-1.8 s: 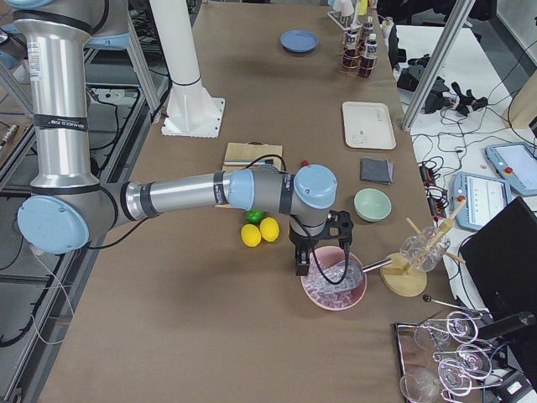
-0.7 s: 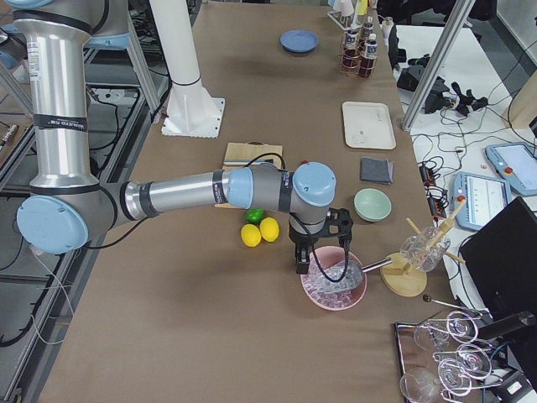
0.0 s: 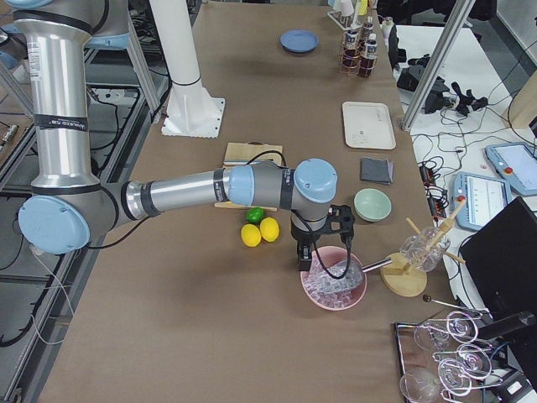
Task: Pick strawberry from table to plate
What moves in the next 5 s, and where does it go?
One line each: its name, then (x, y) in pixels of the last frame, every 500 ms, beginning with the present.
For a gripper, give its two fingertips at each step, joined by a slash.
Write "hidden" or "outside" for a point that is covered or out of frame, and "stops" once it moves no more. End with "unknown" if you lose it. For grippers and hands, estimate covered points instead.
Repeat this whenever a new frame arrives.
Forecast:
robot's left gripper: outside outside outside outside outside outside/(303, 3) (310, 6)/(305, 12) (309, 11)/(305, 17) (307, 20)/(304, 25) (304, 27)/(300, 33) (302, 31)/(301, 34)
robot's right gripper: (301, 236)/(302, 266) (302, 235)/(303, 265) (302, 235)/(303, 265) (302, 235)/(303, 265) (308, 222)/(308, 251) (317, 196)/(318, 222) (318, 169)/(318, 192) (316, 158)/(314, 179) (316, 153)/(313, 173) stops

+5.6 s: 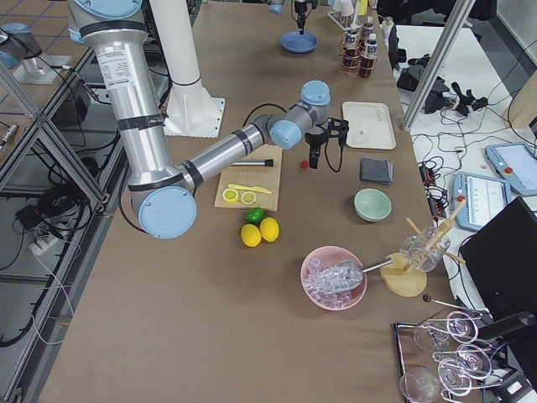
blue plate: (299, 42) (302, 47) (306, 52) (299, 70) (280, 104) (275, 116) (278, 119) stops
red strawberry: (305, 165) (305, 165) (305, 165) (305, 165) (305, 165) (305, 165) (305, 165) (305, 165) (305, 162) (311, 145) (304, 135)
robot's left gripper: (301, 33)/(301, 34) (301, 33)/(301, 33) (310, 32)/(310, 33) (298, 62)/(298, 62) (280, 93)/(280, 93) (273, 103)/(273, 104) (281, 98)/(282, 99) (286, 89)/(289, 93) (293, 83)/(295, 88) (304, 73)/(303, 78) (316, 51)/(315, 56)
robot's right gripper: (318, 147)/(315, 167) (318, 148)/(315, 168) (318, 149)/(315, 168) (317, 143)/(314, 162) (314, 144)/(311, 161) (313, 147)/(309, 164) (309, 149)/(305, 165) (305, 156)/(302, 171) (305, 161)/(303, 166) (312, 144)/(311, 149) (301, 120)/(300, 125)

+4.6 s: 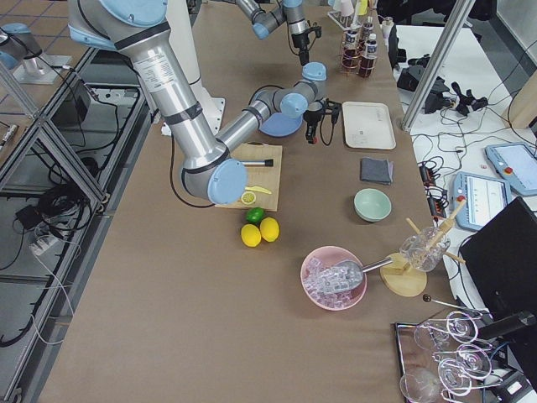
red strawberry: (313, 140) (301, 133) (289, 127) (276, 120) stops
robot's left gripper: (308, 68)/(306, 73) (318, 46)/(317, 50) (317, 29)/(313, 34) (313, 25)/(310, 30) (313, 25)/(310, 30) (314, 22)/(311, 26) (313, 6)/(308, 12) outside outside stops
robot's right gripper: (312, 137)/(311, 143) (294, 115)/(292, 120) (271, 112)/(269, 116) (273, 117)/(272, 121) (276, 115)/(274, 123) (284, 102)/(280, 115) (303, 132)/(303, 147) (306, 197)/(311, 220) (298, 251)/(302, 280) (300, 260)/(302, 290) (298, 261)/(301, 291)

